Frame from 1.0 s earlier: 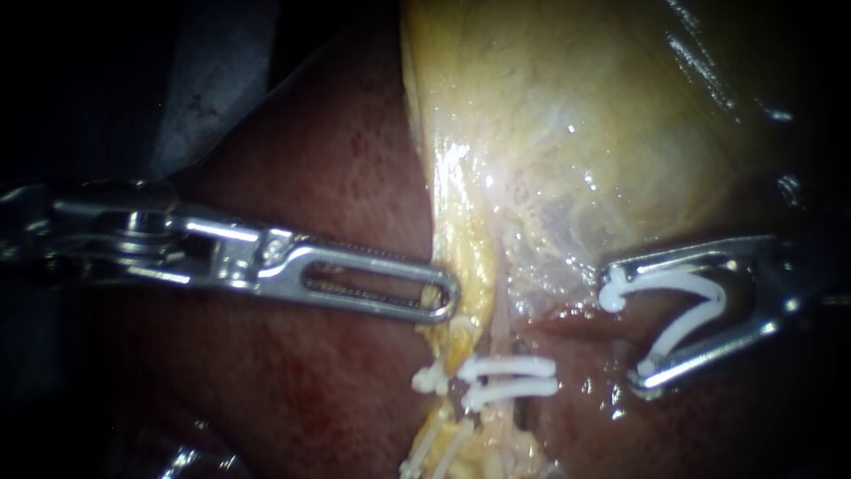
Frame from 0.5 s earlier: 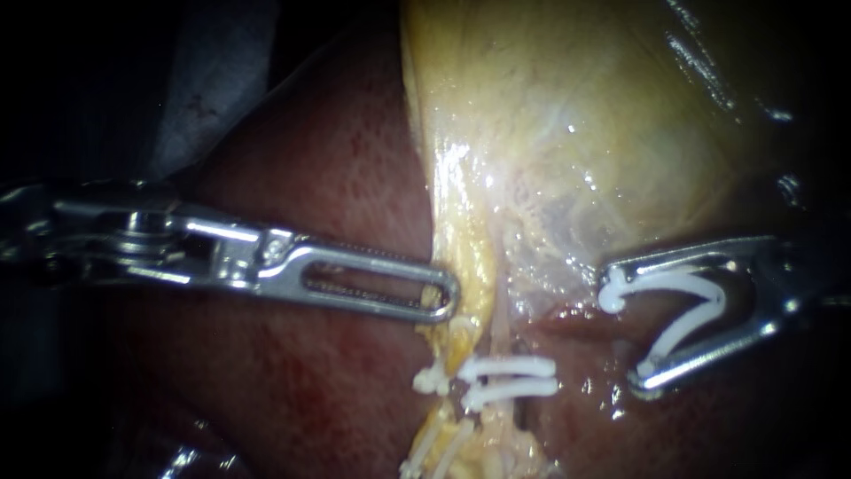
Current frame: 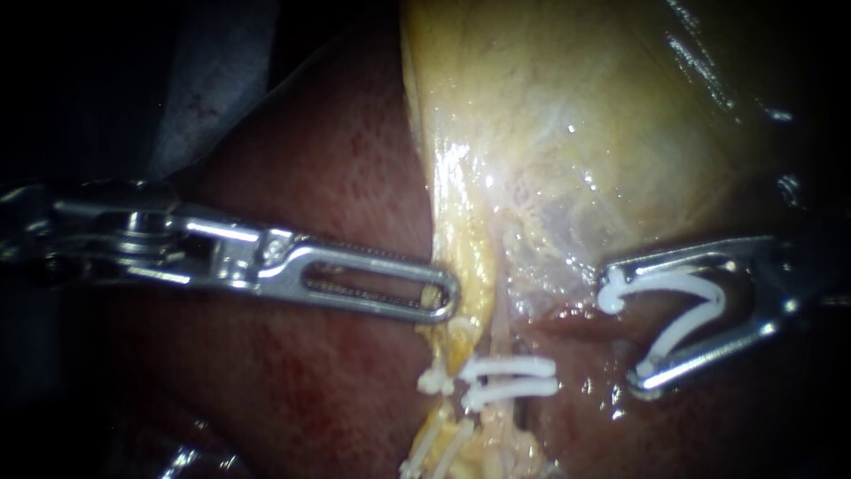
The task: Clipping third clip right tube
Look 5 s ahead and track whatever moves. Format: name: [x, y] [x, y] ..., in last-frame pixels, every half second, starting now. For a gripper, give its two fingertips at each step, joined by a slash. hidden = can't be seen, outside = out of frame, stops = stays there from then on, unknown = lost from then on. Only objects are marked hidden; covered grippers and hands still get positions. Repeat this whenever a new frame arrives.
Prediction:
white surgical clip: [668, 314] [637, 320] [589, 325] [560, 328] [535, 336] [507, 333] [482, 323] [465, 318] [469, 307] [461, 302] [459, 281]
yellow gallbladder: [580, 144] [572, 144] [561, 145] [553, 145] stops
left gripper: [459, 297]/[448, 301] [429, 296]/[419, 300] [390, 289]/[381, 293] [375, 289]/[366, 293] [374, 290]/[364, 294] [374, 290]/[364, 294] [372, 288]/[362, 292] [367, 282]/[358, 286] [364, 278]/[355, 282] stops
right gripper: [605, 271]/[633, 390] [575, 281]/[600, 395] [530, 290]/[548, 399] [502, 292]/[519, 398] [478, 300]/[493, 402] [453, 297]/[466, 394] [431, 293]/[440, 384] [414, 298]/[424, 381] [418, 287]/[428, 367] [408, 287]/[419, 355] [410, 283]/[404, 318]

